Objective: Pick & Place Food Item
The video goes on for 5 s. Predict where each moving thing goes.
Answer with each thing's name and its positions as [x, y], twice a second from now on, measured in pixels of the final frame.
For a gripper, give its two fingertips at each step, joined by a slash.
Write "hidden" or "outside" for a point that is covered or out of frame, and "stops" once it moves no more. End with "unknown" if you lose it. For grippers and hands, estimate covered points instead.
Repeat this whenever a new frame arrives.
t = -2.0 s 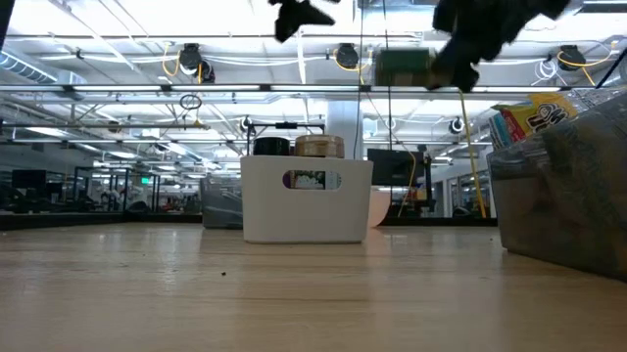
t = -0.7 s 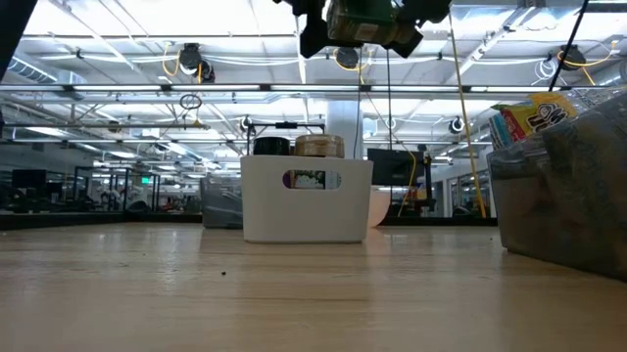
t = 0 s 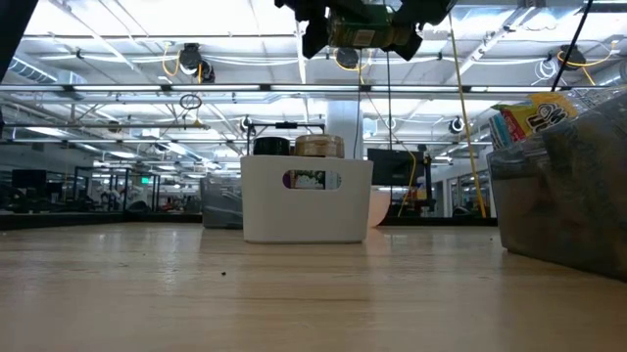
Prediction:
green-labeled spice jar: [366, 26] [371, 7] hidden hidden hidden hidden hidden hidden hidden [322, 40] [319, 76]
robot's left gripper: [365, 38]/[369, 13] outside outside outside outside outside outside outside outside outside outside
robot's right gripper: [390, 23]/[381, 45] outside/[394, 17] outside outside outside outside outside outside outside outside/[349, 7] [306, 37]/[304, 55]

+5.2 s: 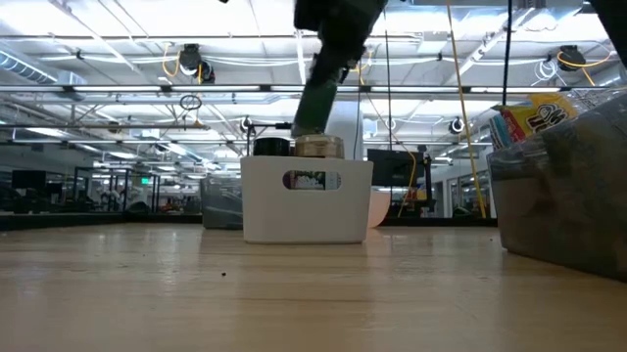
green-labeled spice jar: [316, 100] [330, 117] [323, 123] [316, 128] [312, 131] [315, 135] [315, 135] [326, 132] [336, 116] [352, 88] [373, 66]
robot's right gripper: [314, 76]/[312, 89] [322, 105]/[320, 115] [322, 109]/[318, 120] [310, 123]/[307, 133] [313, 132]/[311, 142] [323, 144]/[321, 152] [327, 146]/[323, 154] [333, 129]/[330, 139] [332, 104]/[330, 120] [336, 56]/[334, 73] [373, 39]/[369, 61]

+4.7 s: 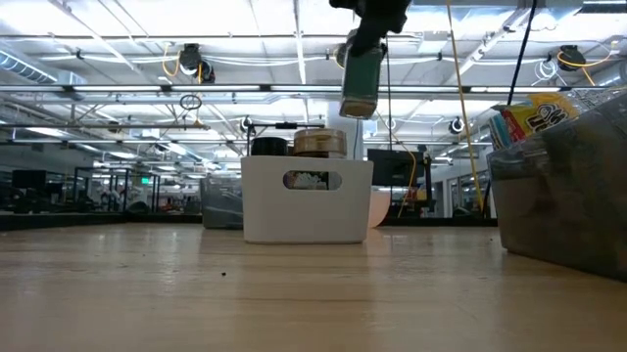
green-labeled spice jar: [362, 76] [387, 67] [435, 84] [451, 89] [445, 90] [440, 91] [440, 91] [434, 85] [397, 66] [347, 51] [320, 56]
robot's left gripper: outside outside [314, 41]/outside [327, 60]/[320, 39] [325, 106]/[320, 91] [318, 149]/[314, 140] [321, 161]/[320, 156] [322, 137]/[320, 128] [320, 1]/outside outside outside
robot's right gripper: [354, 49]/[350, 68] [373, 25]/[371, 50] [428, 57]/[427, 78] [444, 64]/[447, 81] [437, 67]/[439, 84] [432, 68]/[435, 84] [432, 68]/[435, 84] [427, 62]/[430, 79] [401, 35]/[401, 56] [347, 12]/[343, 32] [318, 23]/[308, 41]

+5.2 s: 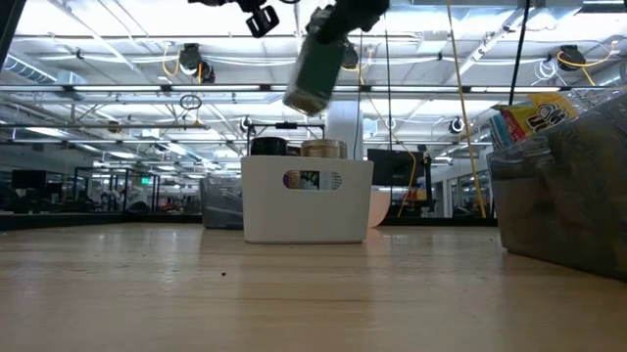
green-labeled spice jar: [317, 62] [314, 93] [312, 124] [309, 155] [309, 167] [309, 179] [305, 183] stops
robot's left gripper: outside outside outside outside outside outside outside outside outside [180, 5]/outside [159, 24]/[157, 12]
robot's right gripper: [318, 26]/[306, 44] [311, 70]/[299, 84] [301, 103]/[290, 115] [304, 128]/[292, 138] [305, 128]/[293, 138] [298, 124]/[287, 134] [283, 15]/[278, 34] outside outside [449, 22]/[449, 22] [470, 49]/[470, 49]

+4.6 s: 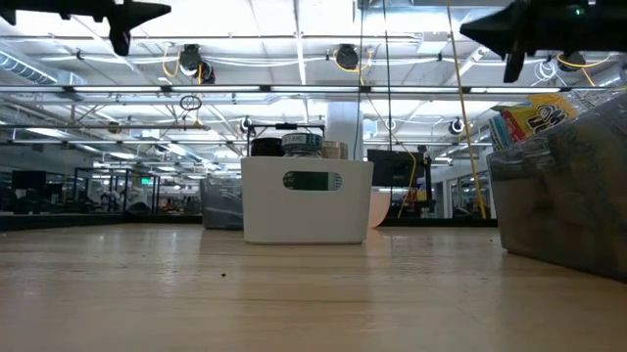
robot's left gripper: [176, 9]/outside [150, 26]/[149, 14] [163, 66]/[162, 55] [167, 80]/[166, 70] stops
robot's right gripper: [455, 26]/[455, 26] [472, 52]/[472, 52] [474, 68]/[474, 68] [473, 85]/[473, 85] [470, 118]/[470, 118] stops

